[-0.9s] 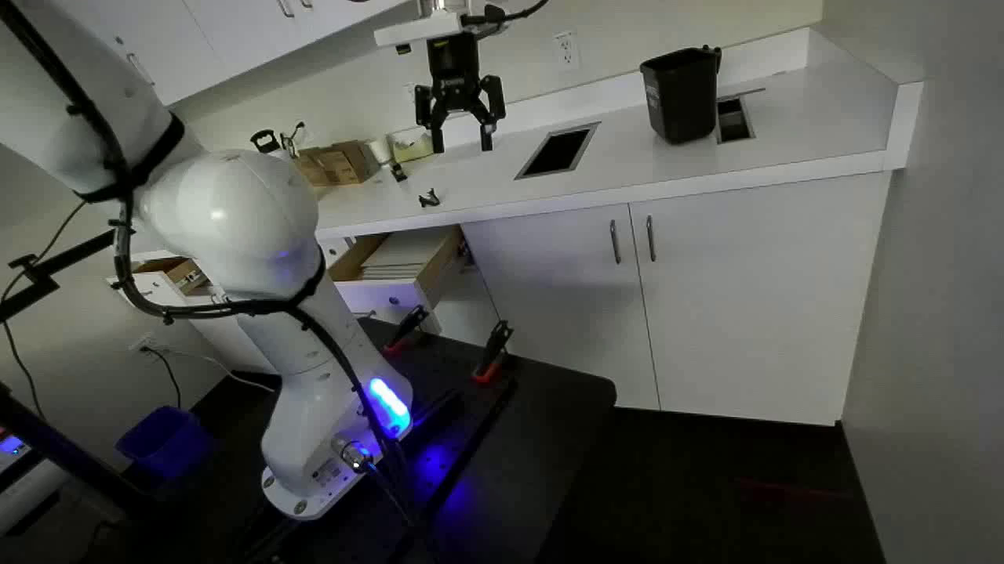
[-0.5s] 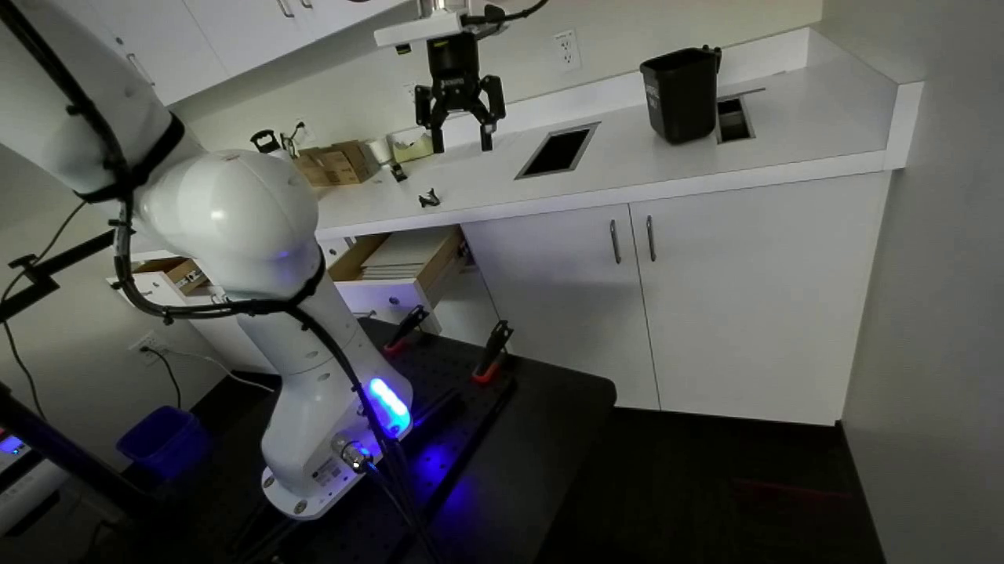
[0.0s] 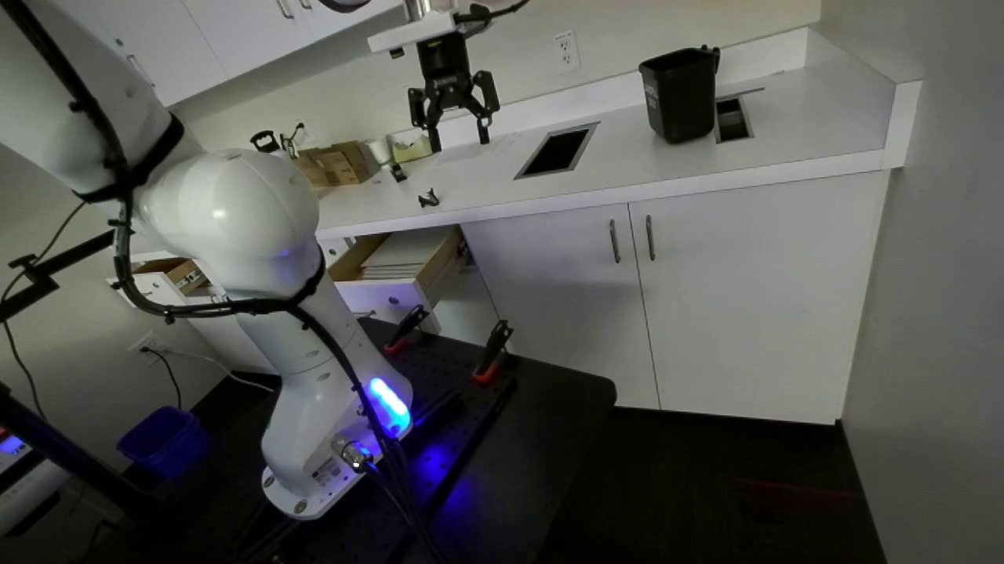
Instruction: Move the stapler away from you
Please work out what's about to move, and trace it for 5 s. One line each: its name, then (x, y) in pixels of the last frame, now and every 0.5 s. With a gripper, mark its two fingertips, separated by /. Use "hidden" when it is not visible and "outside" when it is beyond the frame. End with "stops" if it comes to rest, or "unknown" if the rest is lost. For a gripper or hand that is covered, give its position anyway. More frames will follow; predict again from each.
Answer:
gripper: (484, 143)/(440, 151) (430, 145)/(393, 163) (425, 146)/(390, 167) (432, 148)/(399, 165) (439, 171)/(409, 185) (444, 182)/(415, 195) (443, 190)/(416, 203) (444, 190)/(418, 204) (446, 194)/(423, 206) (441, 196)/(432, 201) (434, 189)/(427, 194)

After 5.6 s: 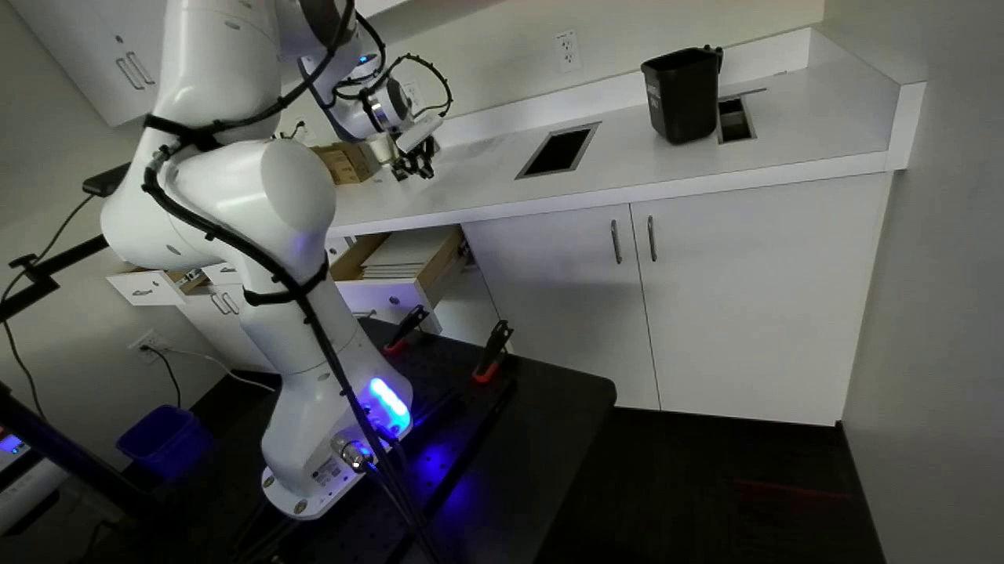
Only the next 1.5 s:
gripper: (430, 171)/(424, 177) (440, 168)/(430, 177) (442, 156)/(422, 174) (424, 144)/(402, 162)

